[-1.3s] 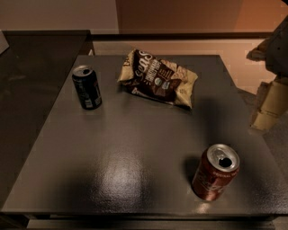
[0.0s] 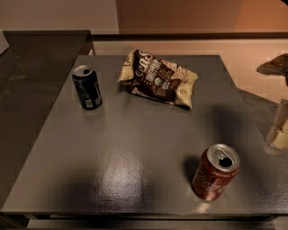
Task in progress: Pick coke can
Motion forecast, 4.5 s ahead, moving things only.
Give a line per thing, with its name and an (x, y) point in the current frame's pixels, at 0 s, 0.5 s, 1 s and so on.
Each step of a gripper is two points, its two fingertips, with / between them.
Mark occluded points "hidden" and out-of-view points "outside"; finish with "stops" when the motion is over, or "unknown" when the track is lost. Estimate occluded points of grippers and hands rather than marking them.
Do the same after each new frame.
red coke can: (216, 172) (216, 172) (216, 172) (216, 172) (216, 172) (216, 172) (216, 172) (215, 170) (216, 164) (223, 132)
robot gripper: (257, 70)/(271, 152) (259, 90)/(276, 177) (254, 106)/(271, 197) (244, 121)/(261, 215) (233, 129)/(244, 223) (222, 127)/(229, 221) (211, 132)/(213, 208) (206, 141)/(205, 193) (207, 140)/(203, 181) (220, 105)/(206, 151)

